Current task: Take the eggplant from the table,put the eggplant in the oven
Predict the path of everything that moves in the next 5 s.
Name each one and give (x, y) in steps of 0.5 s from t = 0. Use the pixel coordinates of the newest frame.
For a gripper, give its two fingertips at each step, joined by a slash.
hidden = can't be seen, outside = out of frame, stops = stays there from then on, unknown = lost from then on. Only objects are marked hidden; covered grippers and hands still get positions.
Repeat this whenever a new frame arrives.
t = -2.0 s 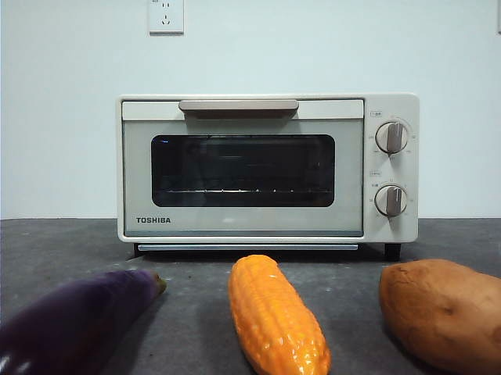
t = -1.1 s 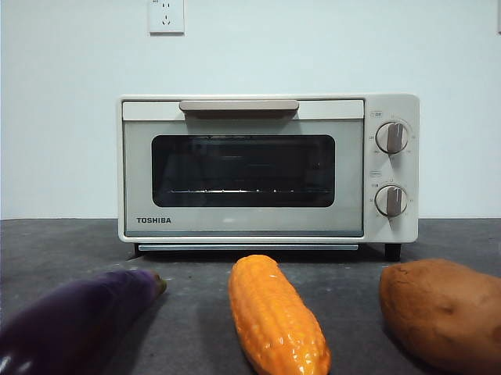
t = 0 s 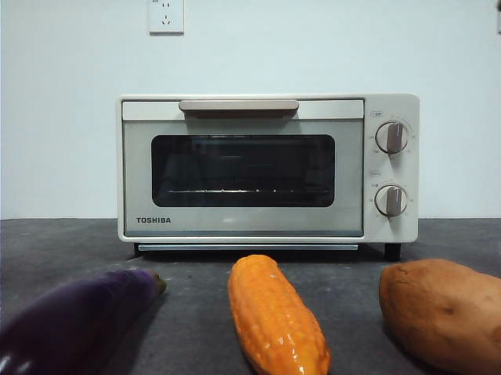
purple eggplant: (72, 325) (72, 325) (72, 325) (72, 326) (93, 295) (196, 119) hidden hidden hidden hidden hidden
oven door with glass window: (243, 168) (243, 168) (243, 168) (243, 168) (243, 168) (243, 168) (243, 168) (242, 169) (241, 176) (238, 206) (236, 250)
orange corn cob: (277, 319) (277, 319) (277, 319) (277, 319) (277, 319) (277, 319) (277, 319) (277, 319) (277, 319) (312, 329) (412, 358)
left gripper: outside outside outside outside outside (34, 64)/(38, 60) (151, 60)/(156, 57) (219, 105)/(226, 102) (218, 131)/(224, 128) (194, 136)/(202, 133) (162, 103)/(169, 101)
right gripper: outside (385, 14)/(438, 82) (168, 72)/(256, 138) (41, 236)/(147, 257) (50, 274)/(131, 287) (90, 131)/(160, 133) outside outside outside outside outside

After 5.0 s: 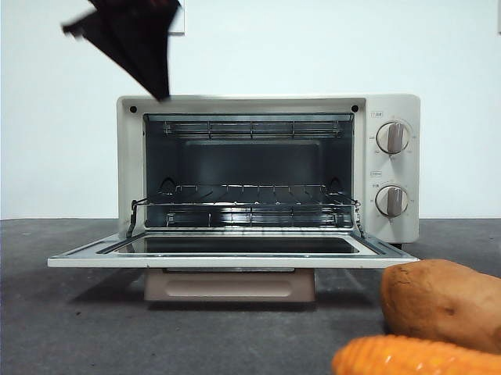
purple eggplant: hidden hidden (274, 124) (270, 175) (262, 178) (262, 178) (262, 178) (262, 178) (262, 176) (264, 170) (263, 165)
oven door with glass window: (236, 252) (236, 252) (236, 252) (236, 252) (236, 252) (236, 252) (236, 252) (236, 252) (239, 246) (240, 220) (244, 185)
left gripper: (160, 102)/(168, 99) (61, 118)/(66, 114) (18, 182)/(25, 178) (21, 180)/(27, 176) (24, 187)/(31, 182) (28, 217)/(35, 212) (58, 288)/(65, 282) (66, 294)/(75, 287) (74, 282)/(81, 275) (84, 245)/(90, 238) (98, 151)/(103, 145)
right gripper: outside outside (236, 131)/(245, 128) (231, 188)/(240, 183) (222, 193)/(232, 187) (206, 187)/(222, 180) (202, 34)/(220, 20) outside outside outside outside

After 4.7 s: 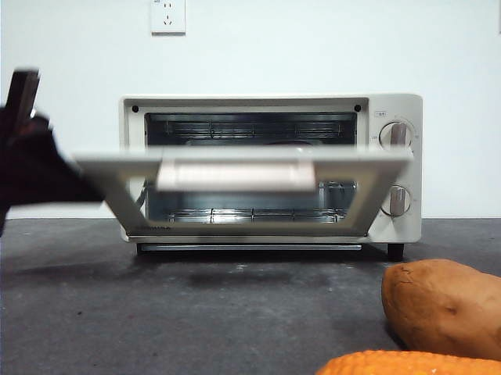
oven door with glass window: (243, 192) (245, 180) (246, 168) stops
left gripper: (101, 202)/(106, 196) (96, 119)/(101, 113) (90, 38)/(94, 32) (39, 81)/(43, 75) (6, 115)/(10, 109) (1, 110)/(5, 104) (1, 109)/(5, 102) outside outside outside outside

